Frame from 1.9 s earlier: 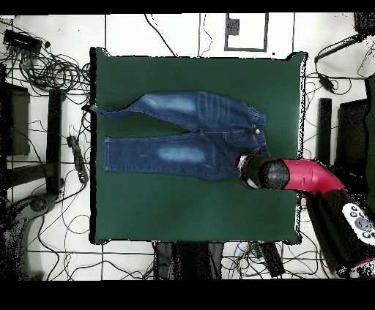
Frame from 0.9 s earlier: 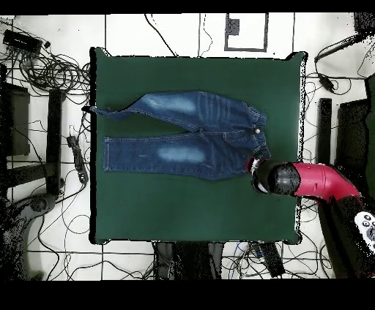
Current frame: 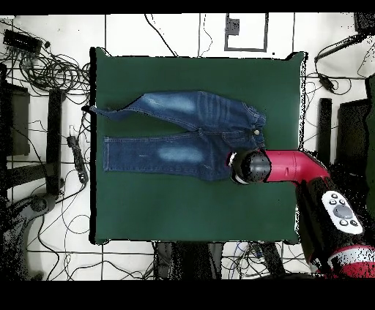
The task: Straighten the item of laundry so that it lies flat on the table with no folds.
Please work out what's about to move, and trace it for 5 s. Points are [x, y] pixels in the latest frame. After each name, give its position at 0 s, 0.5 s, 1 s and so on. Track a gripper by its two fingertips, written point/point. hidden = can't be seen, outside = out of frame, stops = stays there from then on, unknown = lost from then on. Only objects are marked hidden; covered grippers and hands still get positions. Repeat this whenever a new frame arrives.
gripper: [240, 163]/[240, 163] [239, 155]/[239, 155] [244, 145]/[244, 145] [242, 129]/[242, 129] [222, 131]/[222, 131] [218, 134]/[218, 134] [219, 133]/[219, 133] stops

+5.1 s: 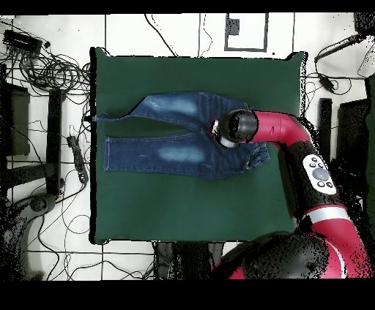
blue denim jeans: [191, 136] [192, 136] [193, 137] [193, 137] [194, 137] [195, 137] [201, 137] [210, 137] stops
gripper: [221, 134]/[221, 134] [222, 134]/[222, 134] [227, 133]/[227, 133] [231, 133]/[231, 133] [232, 133]/[232, 133] [235, 133]/[235, 133] [247, 136]/[247, 136] [256, 138]/[256, 138] [255, 138]/[255, 138] [254, 139]/[254, 139] [251, 142]/[251, 142]

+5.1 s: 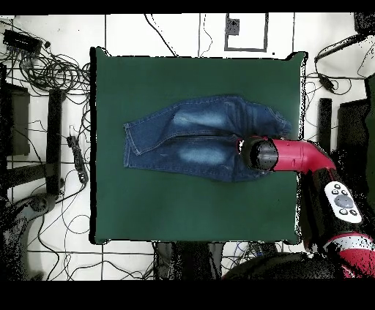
gripper: [250, 145]/[250, 145] [250, 151]/[250, 151] [251, 153]/[251, 153] [243, 152]/[243, 152] [227, 153]/[227, 153] [220, 158]/[220, 158] [209, 157]/[209, 157] [202, 161]/[202, 161] [201, 161]/[201, 161] [200, 160]/[200, 160] [194, 158]/[194, 158]

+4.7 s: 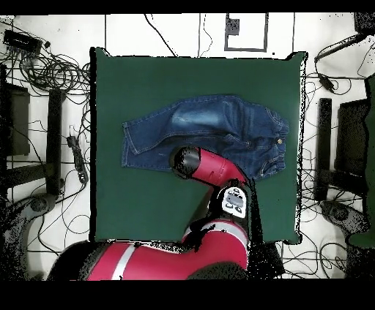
blue denim jeans: [209, 140] [208, 140] [207, 140] [203, 139] [201, 139] [202, 138] stops
gripper: [198, 160]/[198, 160] [194, 158]/[194, 158] [192, 158]/[192, 158] [172, 158]/[172, 158] [171, 157]/[171, 157] [184, 155]/[184, 155] [193, 156]/[193, 156] [193, 156]/[193, 156] [184, 158]/[184, 158] [182, 158]/[182, 158] [223, 161]/[223, 161]

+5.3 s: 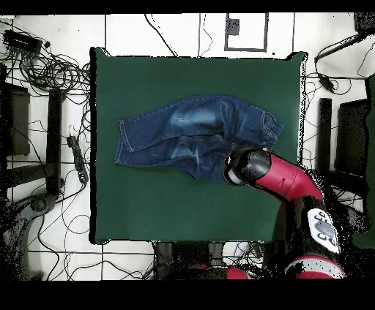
blue denim jeans: [203, 137] [203, 137] [204, 137] [209, 141] [221, 151] [225, 155] stops
gripper: [240, 171]/[240, 171] [237, 174]/[237, 174] [237, 174]/[237, 174] [244, 176]/[244, 176] [275, 190]/[275, 190] [286, 204]/[286, 204] [271, 199]/[271, 199] [246, 189]/[246, 189] [240, 183]/[240, 183] [231, 177]/[231, 177] [215, 169]/[215, 169]

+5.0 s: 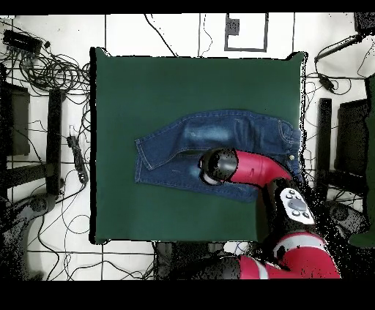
gripper: [212, 169]/[212, 169] [203, 170]/[203, 170] [198, 156]/[198, 156] [191, 143]/[191, 143] [181, 152]/[181, 152] [189, 153]/[189, 153] [207, 150]/[207, 150] [205, 142]/[205, 142] [189, 138]/[189, 138] [187, 139]/[187, 139] [186, 144]/[186, 144]

